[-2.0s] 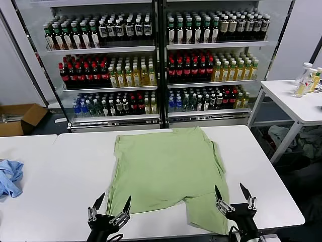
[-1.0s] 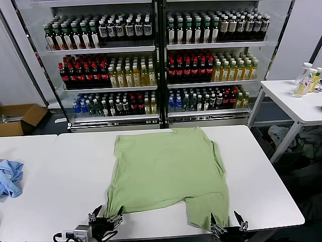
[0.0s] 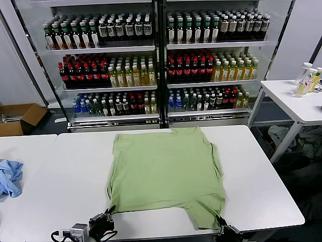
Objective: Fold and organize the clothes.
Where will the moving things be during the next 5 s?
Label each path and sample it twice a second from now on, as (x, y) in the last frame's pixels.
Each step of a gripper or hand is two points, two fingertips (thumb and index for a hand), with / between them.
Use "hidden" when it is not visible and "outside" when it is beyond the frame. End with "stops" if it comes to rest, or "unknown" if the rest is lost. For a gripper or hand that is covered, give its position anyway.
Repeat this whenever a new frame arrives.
light green polo shirt: (168, 173) (167, 167) (167, 159) (167, 156) (166, 155) (166, 155) (165, 154) (165, 154) (165, 155) (165, 161) (167, 173)
human hand: outside outside outside outside (302, 156)/(301, 164) (301, 162)/(298, 169) (299, 168)/(295, 173) (298, 170)/(293, 175) (298, 171)/(293, 175) (301, 174)/(297, 179) (307, 182)/(306, 186)
robot's left gripper: (114, 205)/(115, 205) (111, 192)/(112, 192) (111, 179)/(112, 179) (110, 167)/(111, 168) (113, 163)/(114, 163) (116, 162)/(119, 163) (109, 165)/(123, 167) (104, 170)/(123, 172) (111, 173)/(120, 174) (116, 178)/(118, 178) (117, 193)/(118, 193)
robot's right gripper: (219, 212)/(218, 212) (224, 190)/(222, 190) (224, 167)/(223, 167) (224, 156)/(222, 157) (218, 147)/(217, 148) (213, 145)/(210, 146) (221, 152)/(207, 156) (223, 165)/(206, 169) (215, 170)/(207, 172) (215, 175)/(213, 175) (221, 193)/(219, 194)

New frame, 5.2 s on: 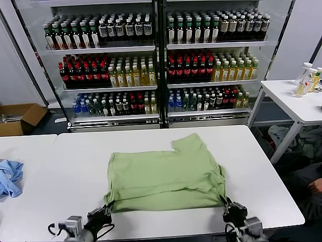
light green polo shirt: (168, 178) (169, 186) (169, 186) (168, 186) (168, 186) (168, 186) (166, 184) (166, 183) (166, 186) (166, 191) (166, 195)
robot's left gripper: (113, 201)/(115, 201) (101, 204)/(109, 205) (93, 183)/(113, 185) (97, 164)/(116, 165) (104, 156)/(121, 157) (112, 158)/(120, 159) (115, 159)/(116, 159) (114, 155)/(115, 155) (110, 157)/(111, 157) (110, 170)/(111, 170) (111, 178)/(114, 179)
robot's right gripper: (225, 201)/(223, 201) (235, 188)/(221, 193) (228, 160)/(209, 164) (213, 145)/(196, 147) (208, 140)/(192, 142) (201, 144)/(192, 145) (196, 145)/(195, 145) (197, 137)/(196, 137) (205, 142)/(204, 142) (215, 161)/(214, 161) (214, 173)/(211, 174)

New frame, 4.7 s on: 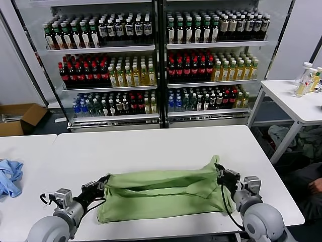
light green polo shirt: (166, 193) (165, 196) (165, 197) (154, 196) (137, 194) (124, 193) (131, 193) (138, 193) stops
robot's left gripper: (110, 175)/(111, 175) (107, 179)/(115, 180) (96, 187)/(116, 188) (103, 194)/(115, 194) (107, 193)/(108, 193) (60, 176)/(61, 176) (89, 164)/(90, 164) (128, 171)/(129, 170) (148, 177)/(153, 176) (131, 177)/(146, 175) (102, 183)/(120, 181)
robot's right gripper: (216, 168)/(214, 168) (216, 175)/(209, 176) (224, 180)/(205, 183) (226, 182)/(205, 185) (227, 179)/(207, 183) (227, 176)/(206, 179) (224, 175)/(204, 179) stops

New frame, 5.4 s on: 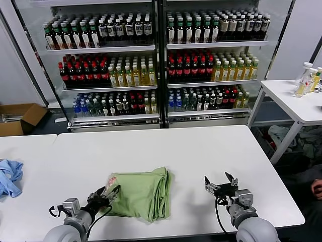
light green polo shirt: (138, 195) (138, 195) (122, 191) (76, 180) (53, 181) (80, 184) (97, 184) (98, 185) (99, 186) (99, 186) (102, 185)
human hand: (311, 186)/(313, 192) (309, 181)/(312, 187) (309, 182)/(312, 188) (309, 182)/(312, 188) (308, 181)/(311, 186) (307, 181)/(311, 186) (307, 180)/(310, 186) (306, 180)/(310, 186) stops
robot's left gripper: (106, 186)/(120, 185) (114, 187)/(118, 186) (109, 180)/(110, 180) (44, 154)/(45, 154) (60, 166)/(61, 165) (108, 181)/(110, 182) (126, 175)/(136, 179) (113, 167)/(134, 170) (77, 166)/(99, 164) (65, 165)/(88, 162) (63, 165)/(86, 162)
robot's right gripper: (225, 174)/(205, 178) (227, 175)/(206, 178) (228, 174)/(207, 178) (226, 172)/(206, 176) (229, 171)/(208, 176) (230, 172)/(209, 177) (225, 171)/(204, 175) (197, 172)/(177, 176) (151, 173)/(132, 175) (131, 178)/(118, 179) (129, 177)/(127, 178)

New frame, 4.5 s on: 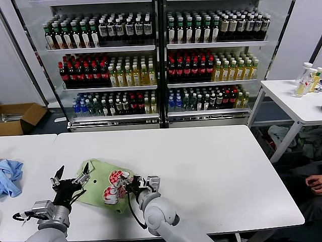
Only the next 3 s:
light green polo shirt: (99, 186) (102, 185) (123, 172) (140, 165) (157, 158) stops
robot's left gripper: (65, 165)/(88, 162) (63, 165)/(86, 162) (65, 165)/(88, 162) (71, 164)/(94, 162) (75, 164)/(98, 162) stops
robot's right gripper: (131, 178)/(118, 179) (129, 177)/(127, 178) (146, 159)/(145, 160) (170, 142)/(169, 143) (192, 132)/(184, 137) (215, 138)/(196, 144) (226, 151)/(206, 155)

